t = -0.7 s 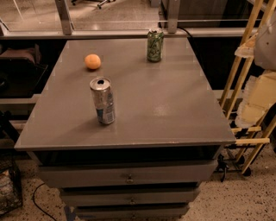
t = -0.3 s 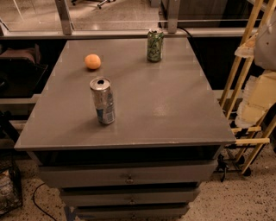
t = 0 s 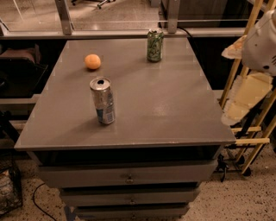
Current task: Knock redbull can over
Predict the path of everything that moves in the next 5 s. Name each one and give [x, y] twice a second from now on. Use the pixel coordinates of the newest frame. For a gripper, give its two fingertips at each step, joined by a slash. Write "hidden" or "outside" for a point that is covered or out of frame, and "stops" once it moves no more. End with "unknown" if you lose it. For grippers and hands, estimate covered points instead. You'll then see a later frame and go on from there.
silver Red Bull can: [103, 101] [103, 101] [103, 101] [103, 101] [103, 101] [103, 101] [102, 100] [102, 98] [100, 97] [100, 93] [104, 84]
robot gripper: [225, 122]/[223, 54] [182, 117]/[178, 58] [161, 116]/[156, 62] [151, 117]/[144, 66] [143, 119]/[137, 68] [130, 122]/[125, 71] [118, 120]/[115, 78] [106, 115]/[106, 88] [100, 111]/[101, 90] [100, 106]/[101, 87] [107, 98]/[106, 79]

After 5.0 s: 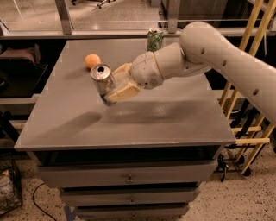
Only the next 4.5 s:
silver Red Bull can: [104, 84] [107, 87] [110, 90] [113, 95] [116, 98] [116, 98] [114, 96] stops
robot gripper: [107, 98]/[106, 79] [112, 98]/[108, 82] [117, 99]/[109, 84] [124, 101]/[113, 87] [127, 103]/[115, 89] [127, 103]/[114, 88] [127, 104]/[113, 85] [133, 108]/[107, 76] [144, 110]/[115, 70] [154, 111]/[125, 67]

